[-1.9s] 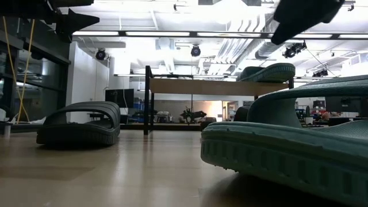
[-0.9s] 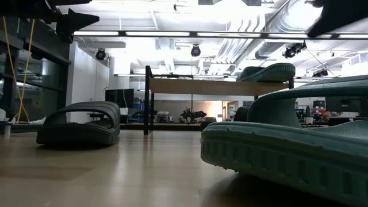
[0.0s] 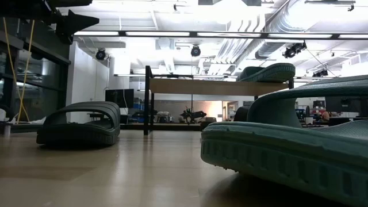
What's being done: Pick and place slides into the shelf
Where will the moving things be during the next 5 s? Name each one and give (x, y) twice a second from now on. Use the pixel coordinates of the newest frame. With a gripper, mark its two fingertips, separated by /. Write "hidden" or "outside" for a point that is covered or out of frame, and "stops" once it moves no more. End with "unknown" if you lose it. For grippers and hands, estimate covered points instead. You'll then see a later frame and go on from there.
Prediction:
green slide sandal: (316, 140) (316, 141) (316, 141) (316, 140) (316, 139) (316, 139) (305, 107) (290, 68) (265, 41) (242, 40) (229, 36)
robot's left gripper: (99, 21)/(94, 6) (99, 21)/(94, 6) (99, 21)/(94, 6) (99, 21)/(94, 6) (99, 21)/(94, 6) (99, 21)/(94, 7) (99, 22)/(94, 7) (99, 22)/(94, 7) (99, 22)/(94, 7) (104, 22)/(98, 6) (125, 26)/(121, 10)
robot's right gripper: outside outside outside outside outside/(367, 89) (367, 88)/(366, 89) (357, 53)/(356, 54) (299, 26)/(299, 27) (253, 11)/(254, 12) (228, 20)/(228, 21) (226, 15)/(226, 16)

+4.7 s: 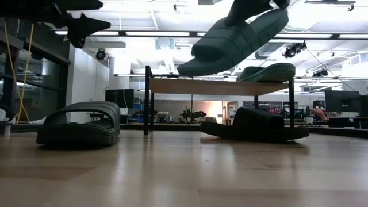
green slide sandal: (235, 44) (225, 30) (215, 20) (208, 14) (200, 9) (198, 7) (190, 7) (183, 8) (180, 8) (177, 8) (175, 8)
robot's left gripper: (112, 26)/(107, 11) (133, 27)/(131, 12) (145, 34)/(143, 16) (145, 30)/(143, 10) (151, 34)/(149, 14) (156, 34)/(154, 13) (156, 34)/(154, 13) (156, 34)/(153, 13) (155, 31)/(153, 16) (155, 27)/(154, 22) (154, 29)/(153, 24)
robot's right gripper: (225, 24)/(226, 24) (223, 10)/(223, 10) outside/(213, 0) outside outside outside outside outside outside outside outside

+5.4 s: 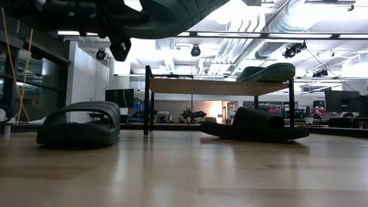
green slide sandal: (175, 9) (181, 13) (179, 18) (178, 19) (179, 18) (180, 18) (179, 17) (180, 17) (176, 11) (183, 10) (195, 9)
robot's left gripper: (154, 29)/(153, 24) (151, 33)/(150, 28) (142, 42)/(140, 37) (138, 36)/(135, 31) (139, 36)/(136, 31) (140, 37)/(138, 31) (140, 36)/(137, 30) (141, 37)/(139, 32) (146, 42)/(141, 32) (147, 44)/(142, 31) (132, 32)/(126, 20)
robot's right gripper: outside outside outside outside outside outside outside outside outside outside (184, 1)/(184, 1)

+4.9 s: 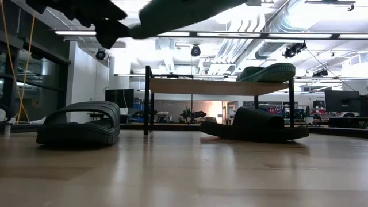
green slide sandal: (193, 9) (206, 13) (207, 31) (210, 28) (217, 32) (224, 39) (231, 47) (231, 55) (229, 62) (229, 66) (230, 69)
robot's left gripper: (134, 35)/(129, 23) (124, 25)/(118, 13) (123, 26)/(117, 14) (122, 29)/(115, 17) (120, 33)/(114, 23) (124, 27)/(119, 16) stops
robot's right gripper: outside (198, 8)/(198, 8) (205, 31)/(205, 31) (207, 33)/(207, 33) (224, 7)/(224, 7) (247, 25)/(247, 25) (236, 42)/(236, 42) (234, 55)/(234, 55) (235, 58)/(235, 58) (235, 64)/(235, 64) (237, 67)/(237, 67)

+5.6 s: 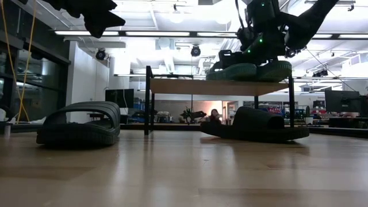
robot's right gripper: (237, 69)/(237, 69) (237, 75)/(237, 75) (234, 72)/(237, 71) (229, 72)/(238, 70) (228, 67)/(237, 64) (229, 67)/(239, 64) (229, 64)/(238, 61) (232, 68)/(241, 66) (232, 70)/(241, 68) (234, 65)/(243, 63) (221, 50)/(230, 48)

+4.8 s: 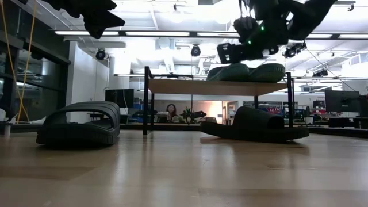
robot's right gripper: (229, 60)/(239, 58) (212, 35)/(221, 33) (213, 37)/(221, 34) (232, 42)/(235, 37) (263, 84)/(262, 77) (269, 109)/(266, 97) (275, 120)/(271, 107) (271, 121)/(268, 107) (267, 122)/(265, 109) (265, 123)/(264, 111) (262, 130)/(260, 117)

